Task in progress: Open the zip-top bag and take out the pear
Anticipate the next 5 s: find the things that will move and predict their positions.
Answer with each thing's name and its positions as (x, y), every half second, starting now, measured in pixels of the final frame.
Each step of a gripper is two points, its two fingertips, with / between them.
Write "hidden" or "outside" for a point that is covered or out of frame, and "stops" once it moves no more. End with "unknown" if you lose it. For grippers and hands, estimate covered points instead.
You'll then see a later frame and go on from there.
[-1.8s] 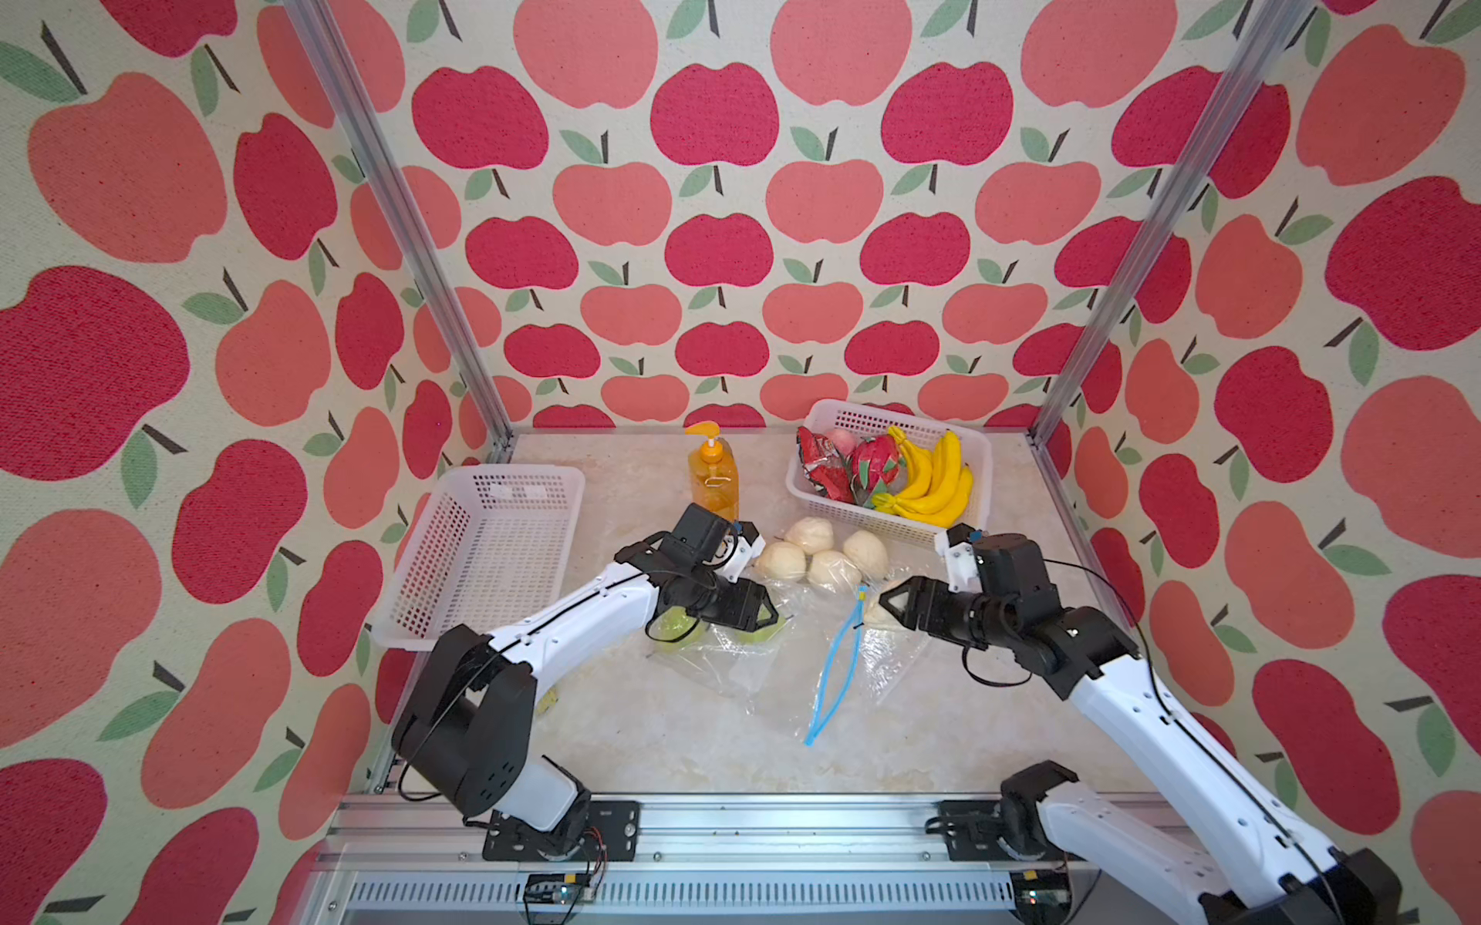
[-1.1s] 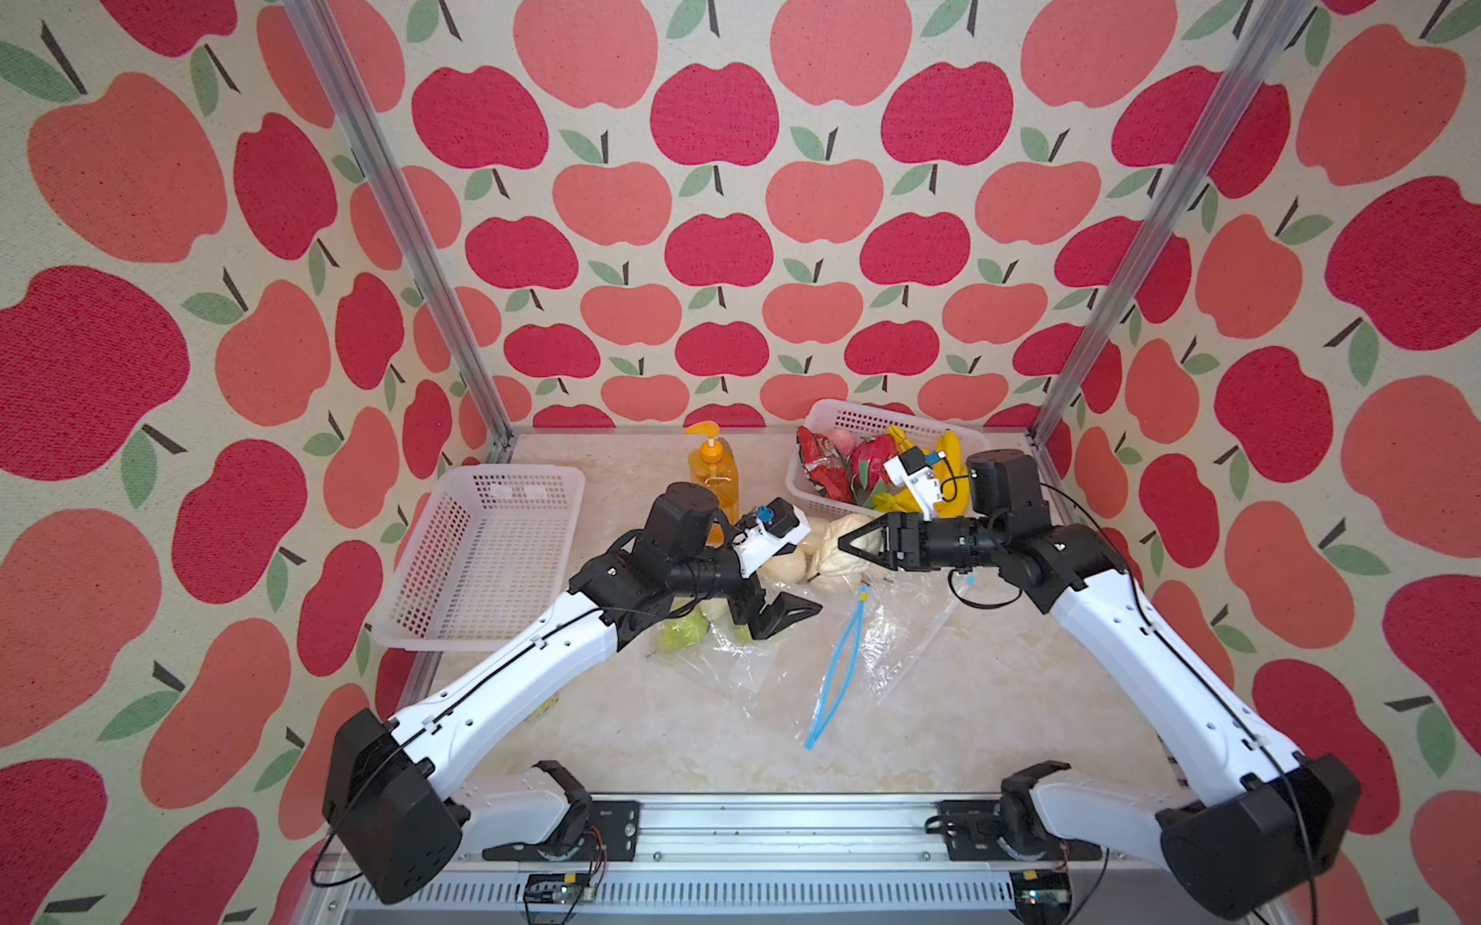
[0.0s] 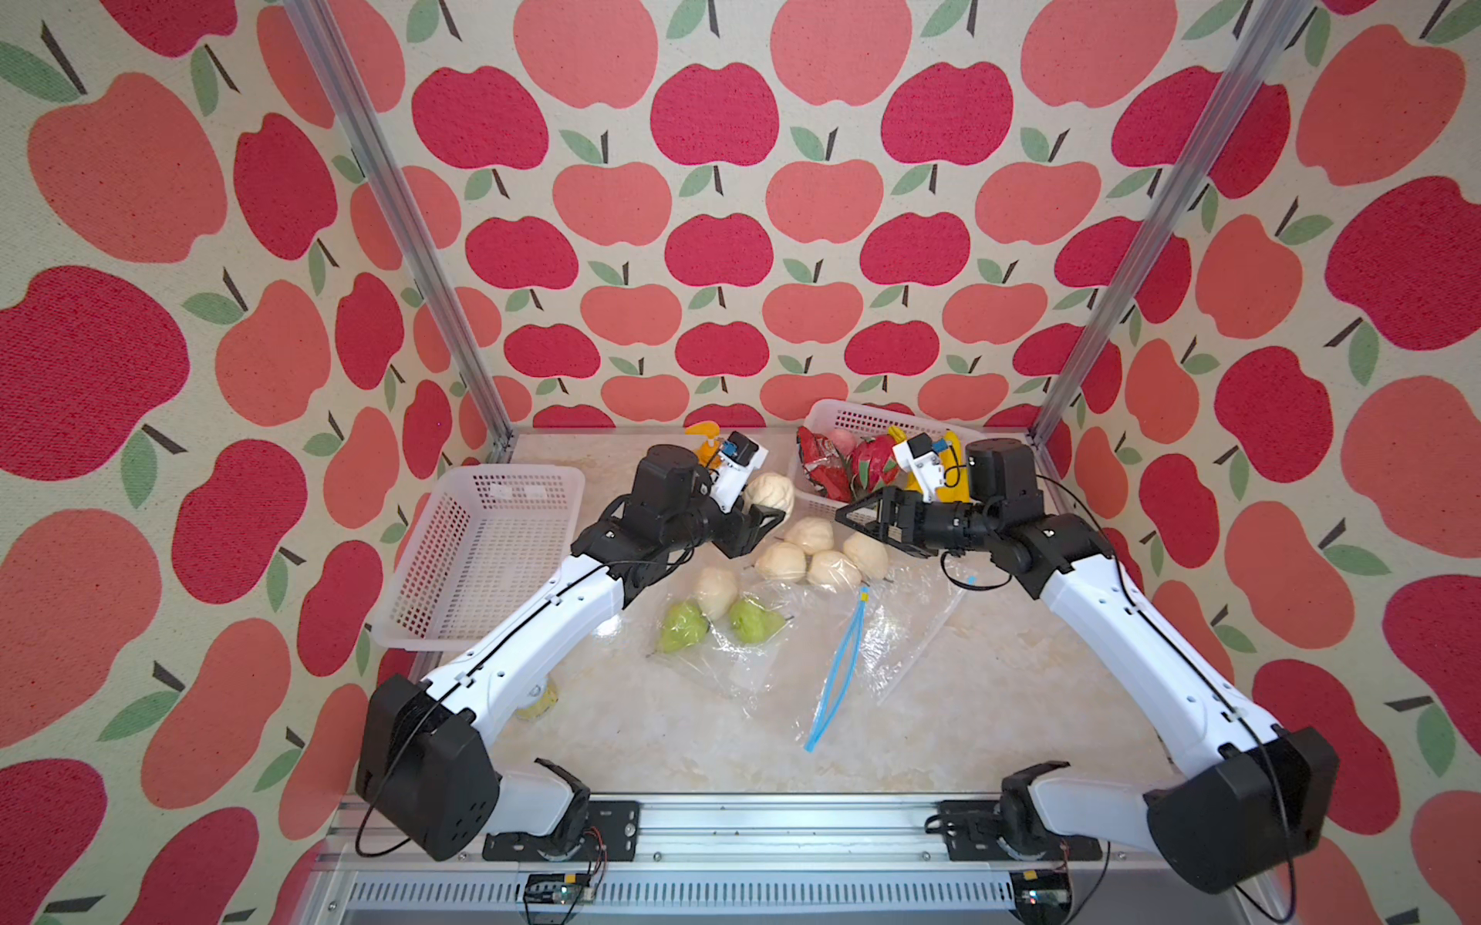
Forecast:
cream pear: (771, 495) hidden hidden (541, 550) hidden hidden (548, 543) stops
robot's left gripper: (754, 493)/(780, 514) (545, 487)/(577, 484) (531, 524)/(563, 518) (521, 517)/(571, 510) (653, 516)/(698, 526) (659, 562)/(706, 567) (697, 581)/(728, 587) (741, 603)/(743, 603) (751, 616)/(752, 616) stops
robot's right gripper: (839, 514)/(868, 528) (857, 527)/(894, 539) (854, 543)/(892, 555) (855, 547)/(892, 558) (885, 601)/(891, 603) (857, 644)/(860, 646) (836, 633)/(851, 644) (814, 625)/(842, 643) stops

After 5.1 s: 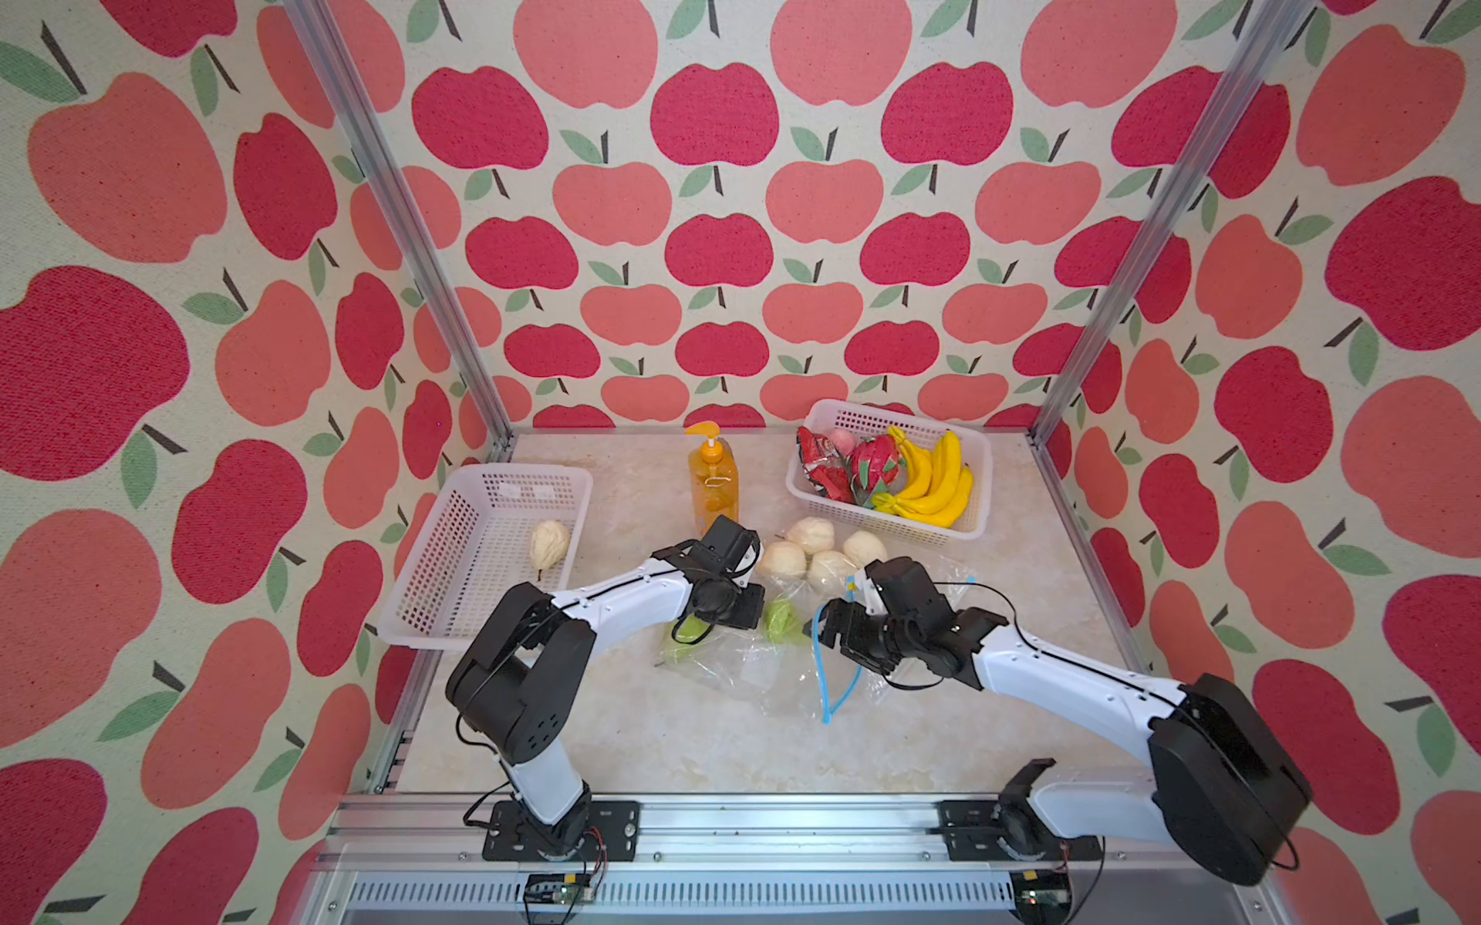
green pear: (782, 620) (794, 624) (808, 628) (828, 622) (863, 599) (881, 569) (855, 536) (825, 530) (815, 523) (653, 472) (528, 493)
robot's left gripper: (752, 615)/(758, 616) (768, 621)/(774, 622) (776, 620)/(781, 621) (770, 616)/(774, 616) (765, 612)/(771, 613) (744, 561)/(777, 573) (776, 541)/(808, 585) (802, 515)/(833, 565) (807, 518)/(826, 546) (644, 480)/(672, 485) (515, 513)/(547, 504)
robot's right gripper: (805, 625)/(839, 646) (796, 619)/(836, 640) (778, 616)/(821, 631) (795, 613)/(827, 621) (863, 597)/(890, 606) (871, 560)/(892, 568) (848, 533)/(861, 540) (823, 536)/(832, 540) (813, 528)/(829, 535) (843, 520)/(876, 532) (824, 574)/(864, 580)

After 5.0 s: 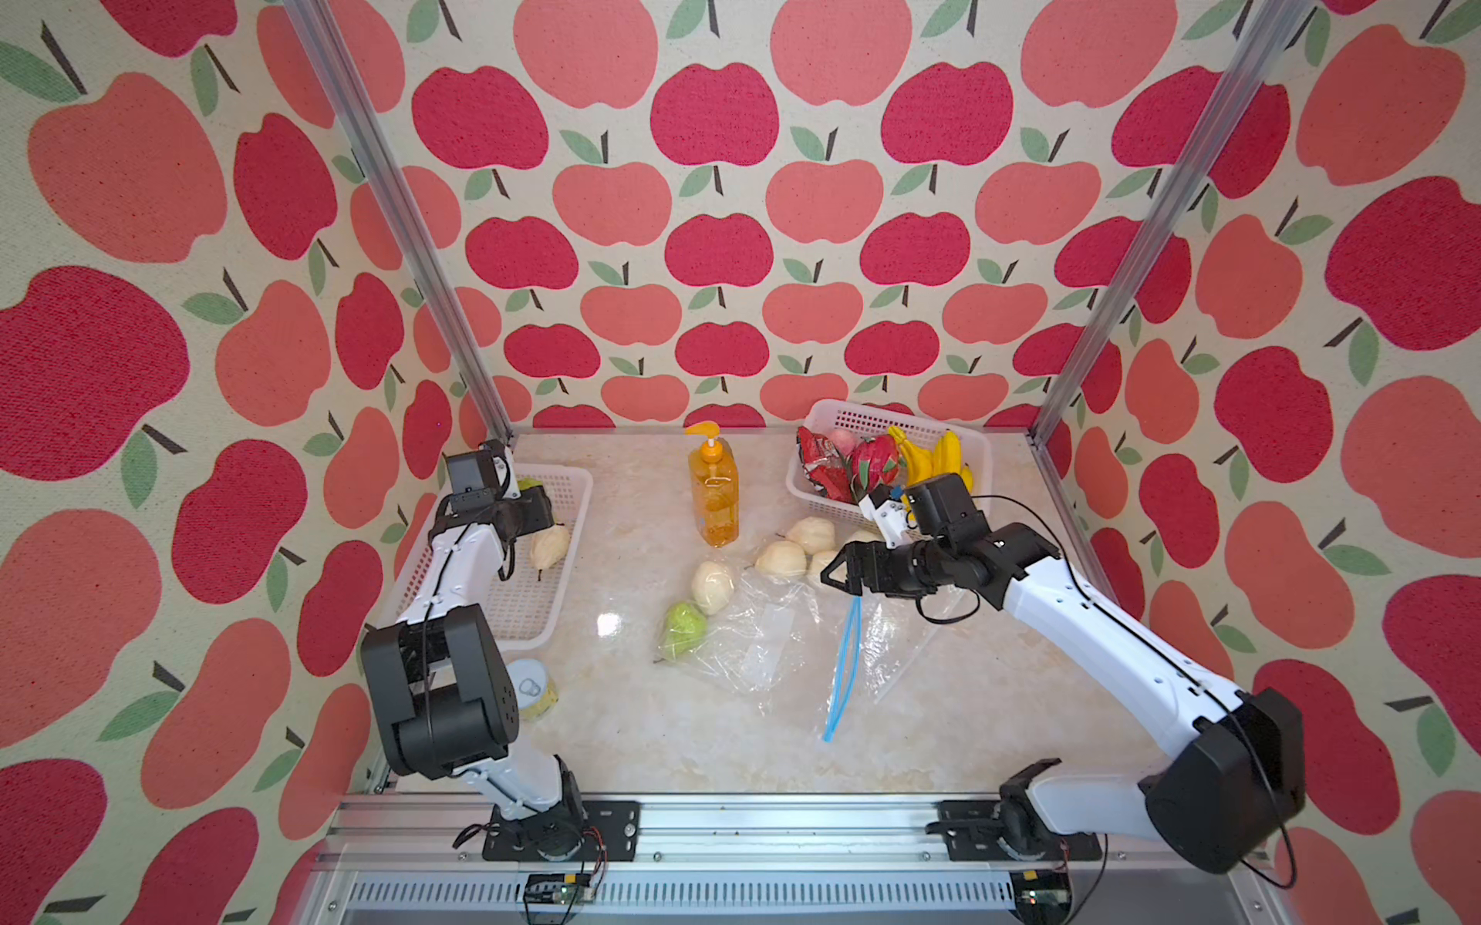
green pear: (528, 493) hidden (509, 560) hidden hidden (502, 562) stops
green pear: (683, 627) (683, 627) (683, 627) (683, 627) (683, 627) (683, 627) (690, 632) (726, 643) (758, 645) stops
cream pear: (713, 587) (713, 587) (713, 587) (713, 587) (713, 587) (712, 587) (714, 587) (732, 597) stops
robot's left gripper: (515, 513)/(547, 504) (480, 554)/(515, 544) (493, 542)/(546, 531) (629, 511)/(673, 512) (655, 577)/(694, 576) (667, 598)/(697, 597) (683, 602)/(687, 602) (726, 581)/(728, 581) (728, 585)/(731, 586) (697, 586)/(715, 590) (719, 632)/(720, 632)
robot's right gripper: (824, 574)/(864, 580) (823, 577)/(863, 583) (830, 589)/(868, 596) (872, 623)/(877, 625) (844, 636)/(850, 639) (811, 617)/(844, 633) (803, 615)/(836, 631) (808, 621)/(840, 637) (820, 618)/(851, 635) (811, 627)/(842, 643) (802, 624)/(834, 639)

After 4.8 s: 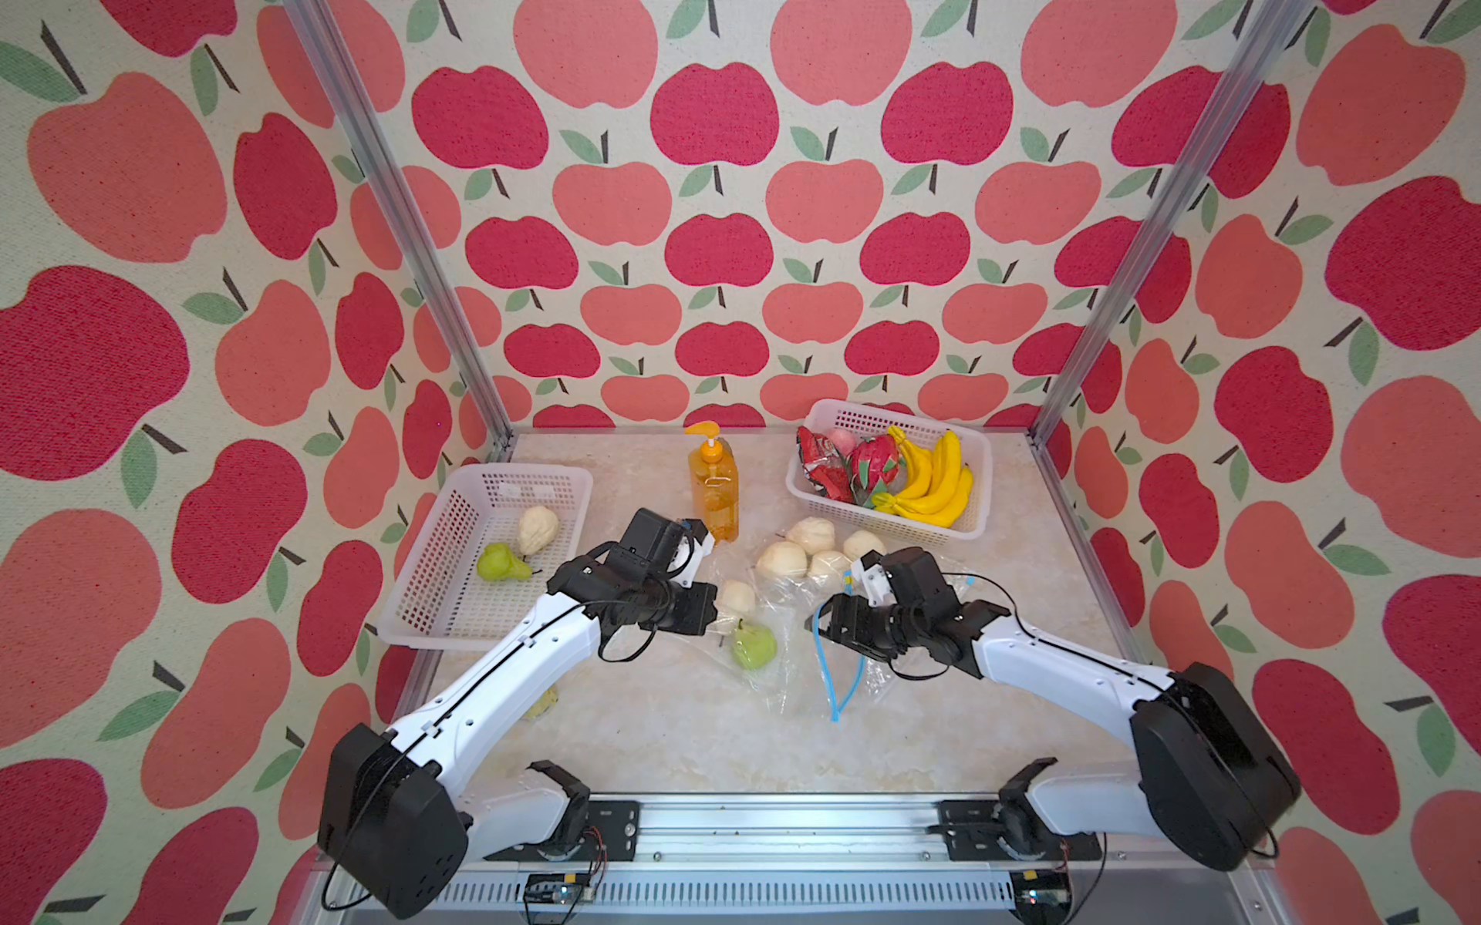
clear zip-top bag with blue zipper: (784, 641) (791, 641) (797, 638) (799, 635) (801, 634) (803, 633) (812, 630) (816, 629) (817, 629) (812, 627) (803, 622)
green pear: (754, 645) (768, 637) (777, 632) (775, 631) (772, 631) (779, 629) (798, 620) (806, 617) stops
robot's left gripper: (713, 615)/(715, 615) (733, 634)/(735, 634) (761, 639)/(762, 639) (762, 636)/(763, 636) (749, 612)/(751, 612) (752, 620)/(754, 621) (788, 623)/(789, 623) stops

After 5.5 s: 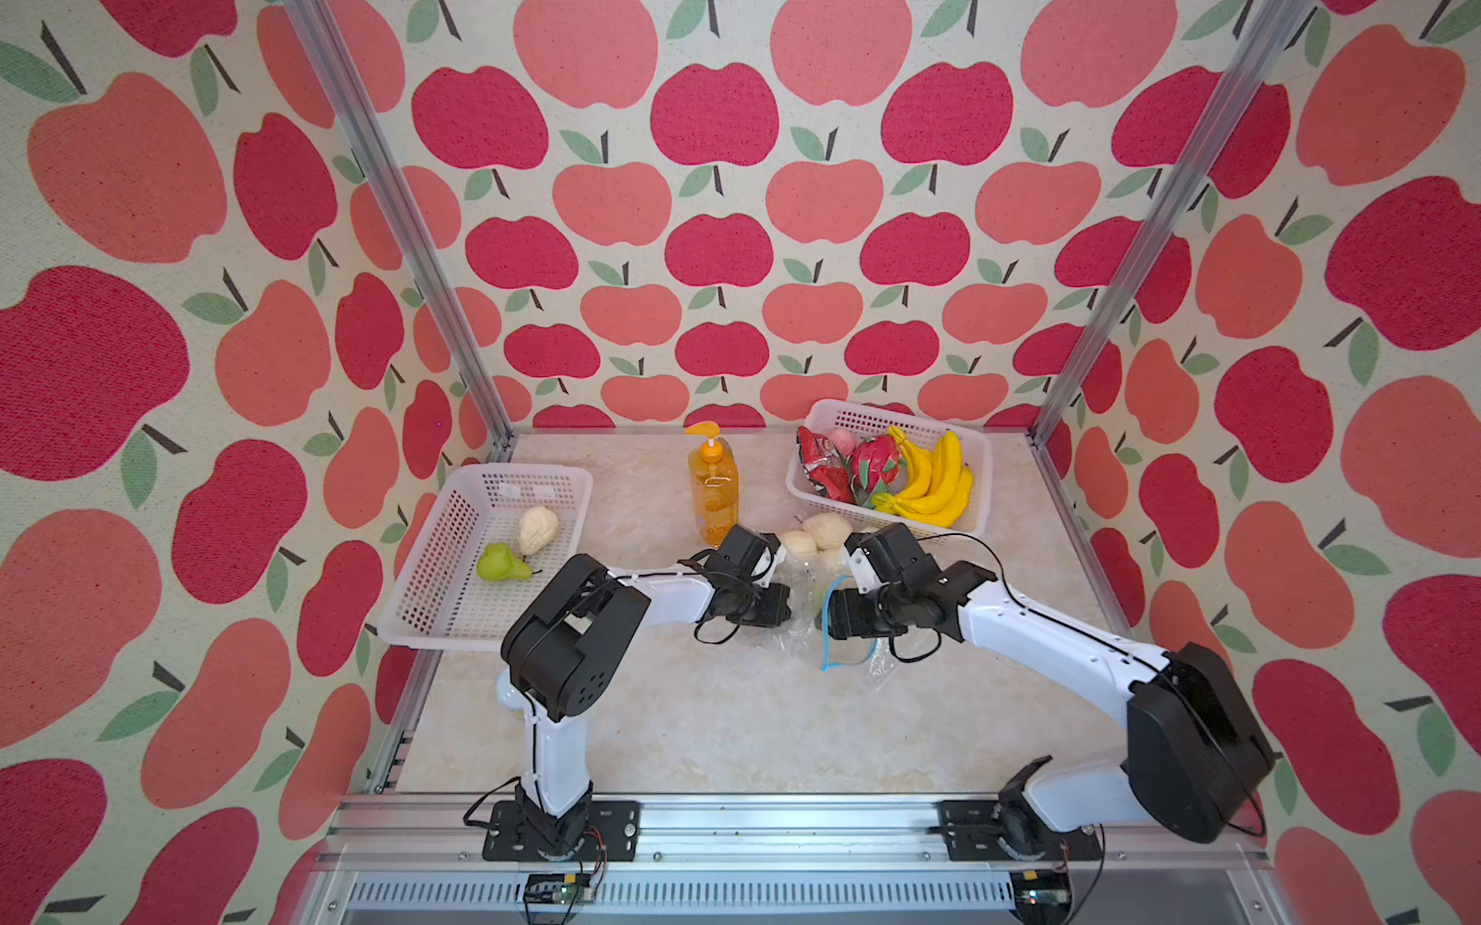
green pear: (845, 615) (877, 629) (893, 638) (913, 569) (881, 540) (841, 529) (815, 525) (791, 523) (686, 530) (581, 538) (538, 556)
robot's left gripper: (786, 616)/(787, 616) (784, 619)/(786, 619) (770, 613)/(771, 613) (749, 592)/(774, 597) (747, 542)/(776, 540) (786, 519)/(809, 516) (803, 519)/(820, 516) (776, 500)/(784, 498) (578, 462)/(593, 457) (534, 514)/(550, 509) (519, 539)/(560, 527)
robot's right gripper: (818, 619)/(852, 619) (857, 637)/(887, 637) (888, 646)/(922, 649) (915, 578)/(944, 587) (884, 546)/(902, 551) (836, 538)/(852, 538) (820, 541)/(833, 540) (825, 534)/(848, 538) (857, 556)/(891, 561) (863, 572)/(899, 577) (870, 574)/(903, 579)

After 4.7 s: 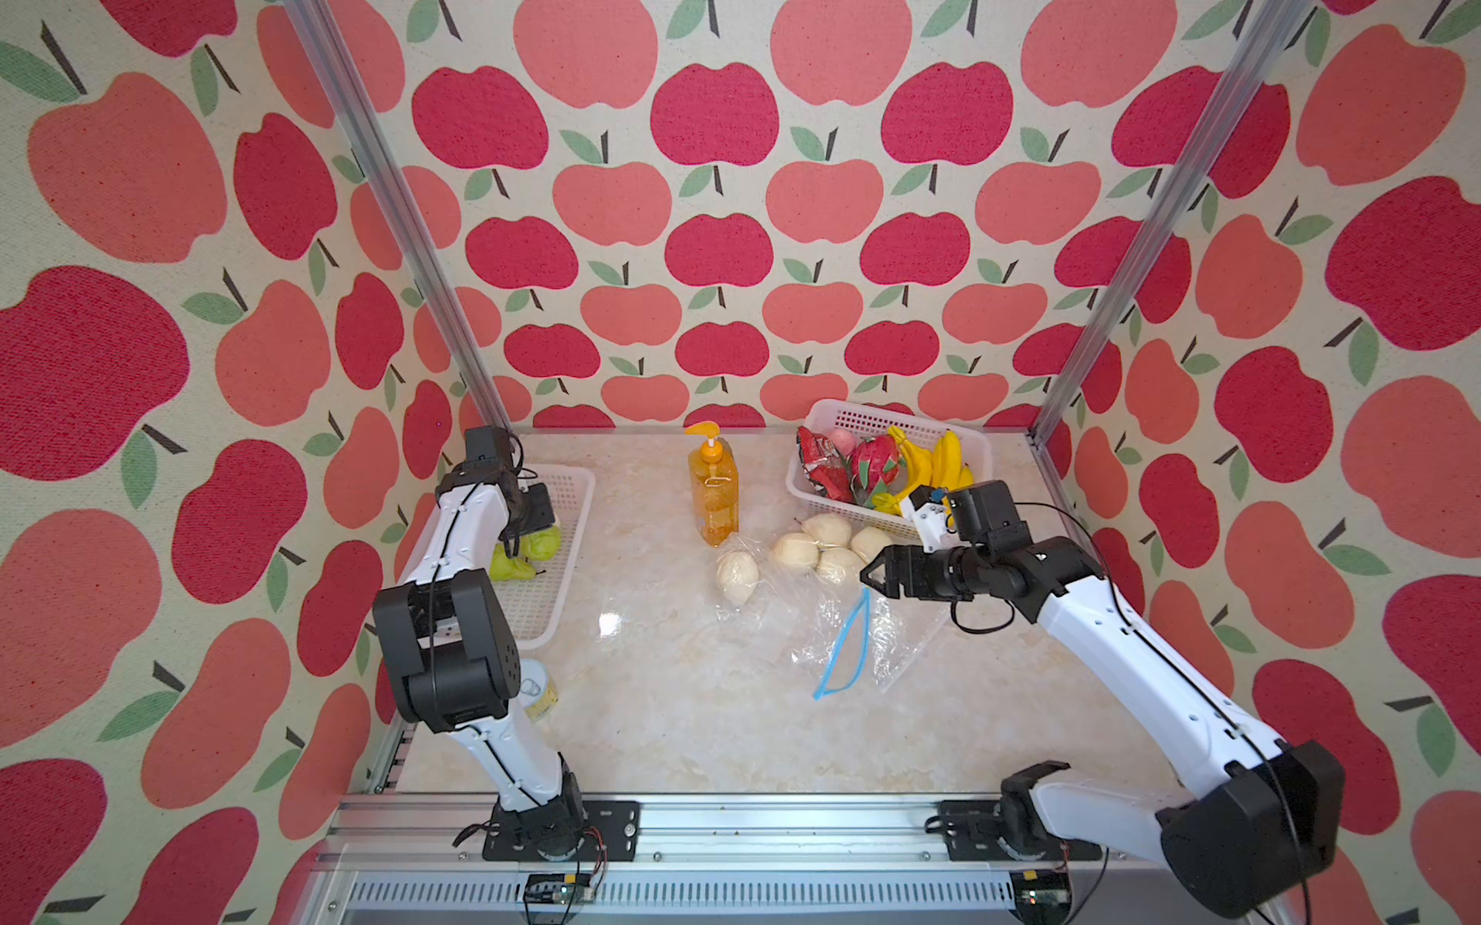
clear zip-top bag with blue zipper: (798, 620) (798, 620) (798, 619) (793, 614) (784, 603) (807, 603) (844, 610) stops
cream pear: (736, 578) (736, 578) (736, 578) (736, 577) (734, 565) (765, 552) (802, 555) (799, 565) stops
robot's left gripper: (524, 525)/(546, 518) (541, 511)/(582, 501) (662, 543)/(696, 538) (696, 579)/(731, 574) (712, 580)/(729, 577) (748, 577)/(749, 577) (786, 578)/(787, 579) (786, 567)/(788, 567) (793, 565)/(795, 565) (808, 532)/(809, 532) (802, 549)/(804, 549)
robot's right gripper: (863, 574)/(900, 579) (892, 589)/(904, 593) (861, 622)/(866, 624) (819, 617)/(843, 632) (815, 605)/(843, 624) (817, 611)/(845, 629) (841, 608)/(871, 631) stops

